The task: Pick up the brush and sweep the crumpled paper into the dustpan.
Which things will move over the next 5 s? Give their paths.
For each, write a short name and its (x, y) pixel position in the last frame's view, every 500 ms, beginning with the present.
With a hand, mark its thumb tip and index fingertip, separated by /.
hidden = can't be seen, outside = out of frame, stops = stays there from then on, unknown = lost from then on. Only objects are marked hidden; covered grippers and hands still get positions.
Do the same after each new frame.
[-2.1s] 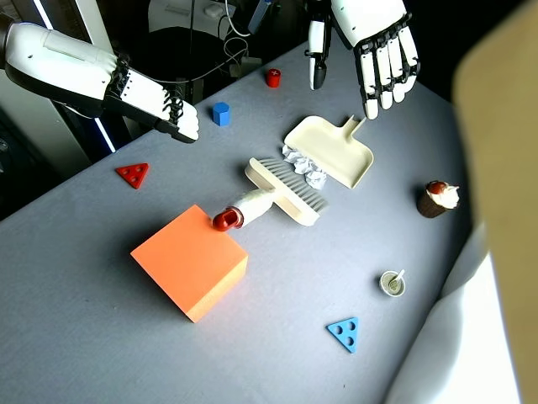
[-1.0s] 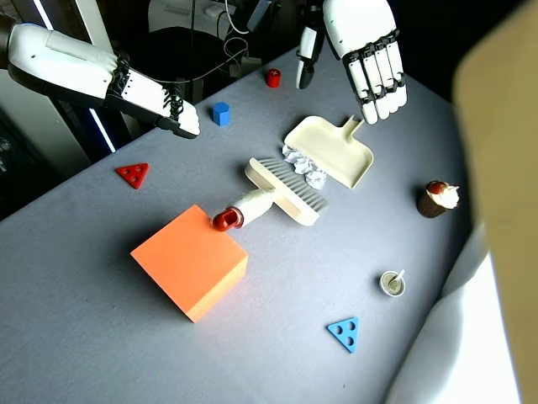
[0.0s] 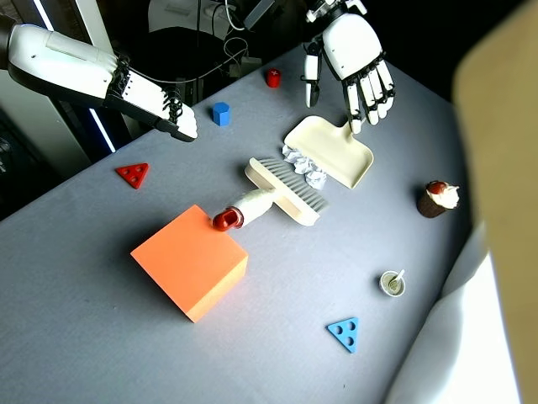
cream dustpan: (330, 151) (330, 151) (330, 151) (330, 151) (330, 152) (329, 151) (323, 145) (324, 140) (328, 143) (328, 147) (328, 152)
left robot hand: (104, 104)/(192, 139) (104, 104)/(191, 139) (104, 104)/(191, 139) (104, 104)/(191, 138) (104, 104)/(192, 137) (104, 104)/(192, 137) (105, 107)/(192, 141) (111, 113)/(195, 148) (139, 130)/(215, 138) (175, 155)/(242, 149) (210, 181)/(267, 184)
right robot hand: (311, 105)/(356, 132) (315, 109)/(359, 133) (319, 113)/(361, 134) (323, 116)/(362, 136) (326, 119)/(364, 139) (328, 122)/(358, 137) (330, 120)/(349, 131) (339, 115)/(353, 126) (346, 115)/(359, 126) (346, 119)/(360, 130) (346, 125)/(360, 136)

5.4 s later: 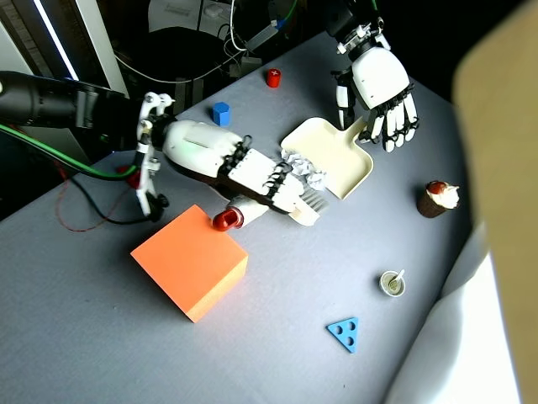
cream brush with red-tipped handle: (275, 195) (274, 196) (274, 196) (270, 196) (257, 191) (267, 175) (288, 156) (288, 157) (303, 165) (308, 157) (313, 149)
orange cube: (191, 263) (192, 266) (193, 269) (194, 273) (195, 276) stops
left robot hand: (237, 202)/(288, 211) (238, 206)/(282, 220) (238, 210)/(277, 229) (241, 216)/(265, 233) (255, 225)/(233, 213) (270, 210)/(246, 187) (294, 194)/(278, 158) (291, 192)/(280, 161) (306, 199)/(299, 166) (315, 189)/(304, 160) (324, 178)/(309, 154)

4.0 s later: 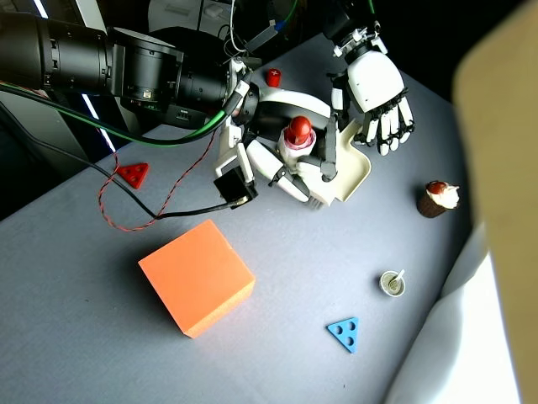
cream brush with red-tipped handle: (303, 165) (308, 157) (313, 149) (316, 146) (320, 144) (318, 143) (294, 151) (271, 159) (257, 153) (247, 168) (233, 192)
left robot hand: (306, 199)/(299, 166) (315, 189)/(304, 160) (324, 178)/(309, 154) (327, 175)/(314, 152) (330, 172)/(320, 149) (328, 172)/(317, 150) (303, 185)/(286, 161) (277, 198)/(255, 173) (262, 191)/(239, 162) (242, 197)/(237, 171) (199, 190)/(268, 178)
right robot hand: (340, 130)/(356, 141) (340, 130)/(355, 141) (340, 130)/(355, 141) (339, 131)/(355, 142) (339, 132)/(355, 143) (339, 132)/(355, 143) (339, 133)/(355, 144) (340, 134)/(356, 145) (340, 137)/(366, 157) (339, 136)/(373, 162) (353, 132)/(394, 158)

